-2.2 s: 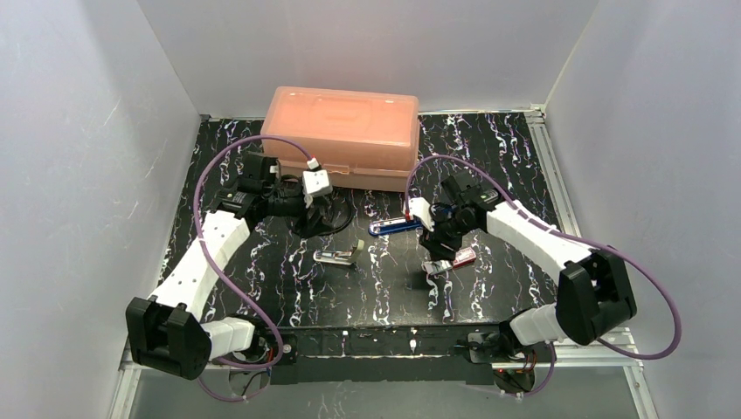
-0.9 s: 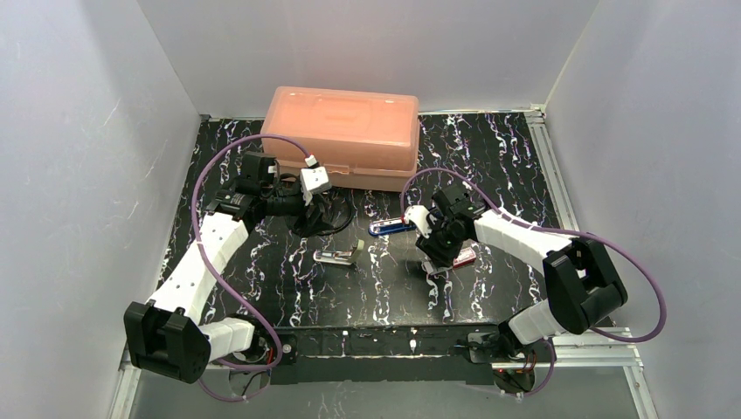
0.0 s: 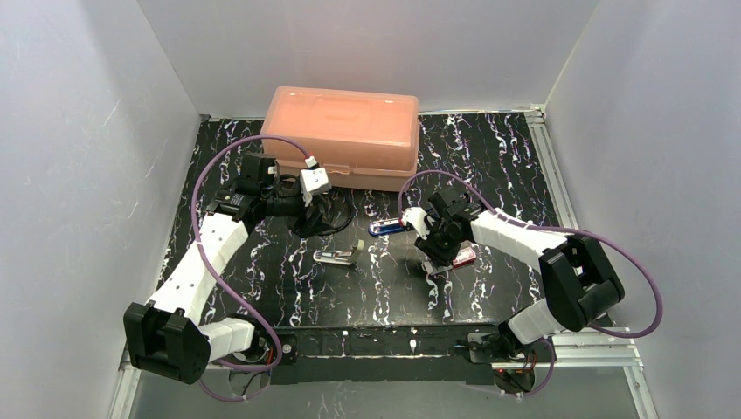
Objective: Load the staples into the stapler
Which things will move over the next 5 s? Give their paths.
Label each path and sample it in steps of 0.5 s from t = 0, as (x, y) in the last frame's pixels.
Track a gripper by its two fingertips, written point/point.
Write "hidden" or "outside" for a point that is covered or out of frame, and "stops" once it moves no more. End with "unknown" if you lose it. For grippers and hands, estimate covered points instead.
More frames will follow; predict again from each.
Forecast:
silver staple strip: (438, 266) (438, 266) (438, 266) hidden hidden (383, 252) stops
robot's left gripper: (327, 206)/(333, 226) (326, 207)/(333, 227) (326, 209)/(333, 229) (338, 211)/(342, 230) (373, 224)/(369, 240) (379, 237)/(373, 248) (383, 245)/(378, 253) stops
robot's right gripper: (435, 264)/(439, 257) (436, 267)/(439, 260) (436, 264)/(438, 261) (428, 249)/(429, 246) (392, 244)/(392, 241) (384, 250)/(383, 248) stops

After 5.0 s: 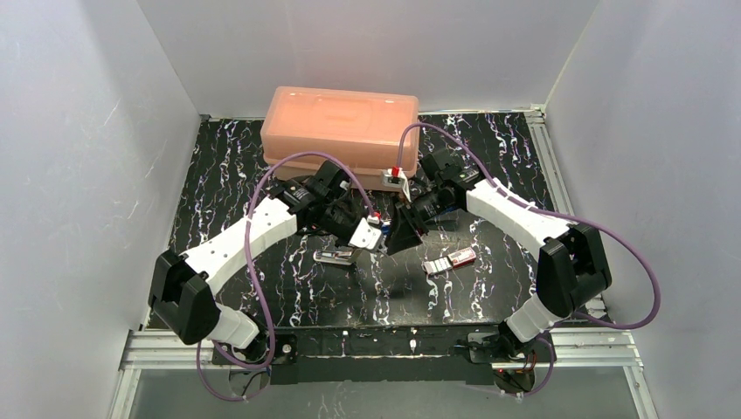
silver staple strip: (383, 251) (384, 240) (394, 222) (402, 206) (404, 202) (403, 200) (403, 200) (403, 199) hidden hidden hidden
robot's left gripper: (381, 250)/(380, 252) (381, 238)/(381, 239) (390, 214)/(391, 214) (399, 206)/(399, 205) (401, 203)/(401, 202) (401, 202)/(402, 201) (401, 203)/(402, 201) (370, 200)/(377, 193) (316, 182)/(331, 176) (289, 174)/(307, 167) (286, 169)/(305, 163)
robot's right gripper: (386, 251)/(384, 243) (401, 220)/(402, 207) (406, 206)/(409, 190) (409, 207)/(411, 190) (407, 207)/(408, 193) (405, 204)/(406, 195) (405, 201)/(406, 197) (405, 203)/(405, 199) (399, 214)/(399, 210) (389, 219)/(388, 216) (385, 222)/(384, 219)

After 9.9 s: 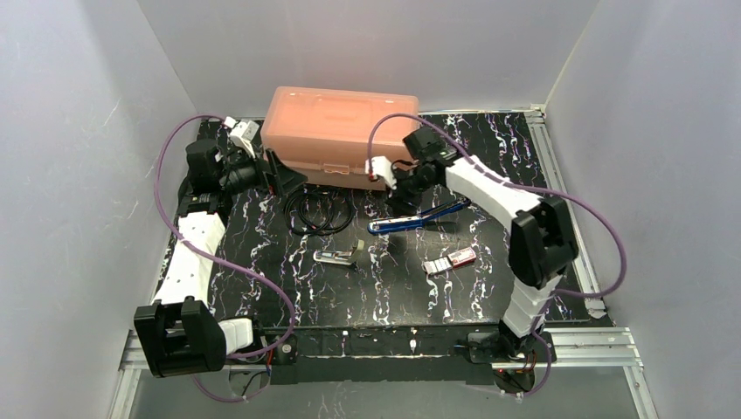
robot's left gripper: (289, 171)/(307, 176) (334, 187)/(346, 206) (354, 202)/(361, 226) (372, 198)/(377, 223) (380, 208)/(385, 229) (376, 216)/(380, 234) (377, 221)/(380, 233) stops
robot's right gripper: (394, 216)/(394, 199) (441, 194)/(451, 180) (444, 196)/(455, 183) (447, 192)/(462, 178) (462, 197)/(479, 183) (461, 215)/(469, 196) (461, 218)/(466, 201) (461, 212)/(463, 203) (457, 210)/(459, 201) (443, 205)/(445, 195) (436, 204)/(437, 195)

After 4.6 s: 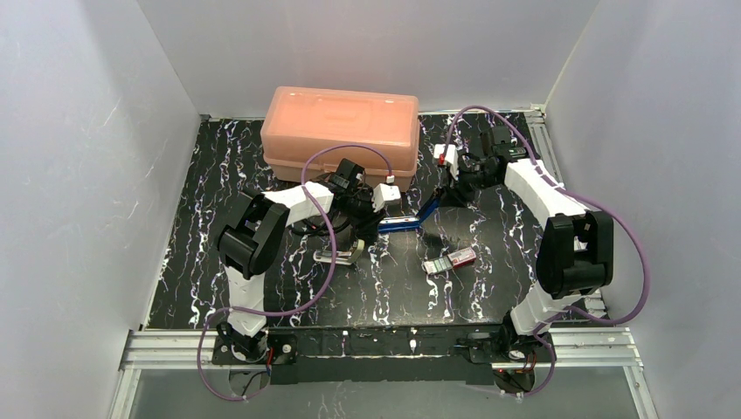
blue stapler: (409, 216) (408, 216) (400, 218) (399, 218) (399, 219) (398, 220) (402, 224) (403, 227) (409, 232) stops
robot's left gripper: (376, 223)/(378, 232) (376, 223)/(378, 232) (376, 223)/(378, 232) (376, 223)/(378, 232) (377, 223)/(378, 232) (377, 224)/(379, 232) (379, 223)/(381, 231) (380, 223)/(383, 232) (374, 214)/(381, 231) (366, 203)/(376, 223) (367, 197)/(377, 217)
robot's right gripper: (438, 204)/(440, 195) (435, 204)/(437, 195) (431, 208)/(433, 194) (422, 210)/(424, 194) (406, 214)/(407, 199) (405, 209)/(405, 200) (397, 214)/(398, 205) (394, 218)/(396, 209) (398, 223)/(401, 214) (402, 230)/(408, 216) (416, 242)/(423, 223)

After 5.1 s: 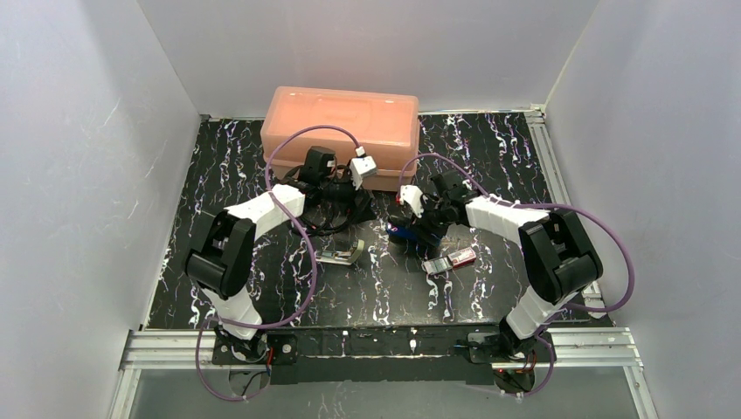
blue stapler: (412, 233) (412, 229) (411, 219) (408, 217) (403, 213) (397, 210) (400, 213) (406, 223) (409, 231) (409, 231) (408, 225)
robot's left gripper: (366, 196)/(376, 216) (366, 198)/(376, 218) (373, 195)/(386, 209) (375, 194)/(390, 201) (374, 195)/(389, 191) (373, 196)/(387, 189) (370, 195)/(382, 186) (360, 194)/(375, 190) (357, 192)/(373, 191) stops
robot's right gripper: (421, 242)/(427, 225) (425, 236)/(427, 229) (423, 224)/(425, 217) (420, 223)/(423, 216) (413, 212)/(415, 205) (411, 215)/(413, 208) (412, 215)/(414, 208) (420, 231)/(423, 224) (420, 239)/(423, 228) (417, 237)/(420, 225) (416, 231)/(418, 224)

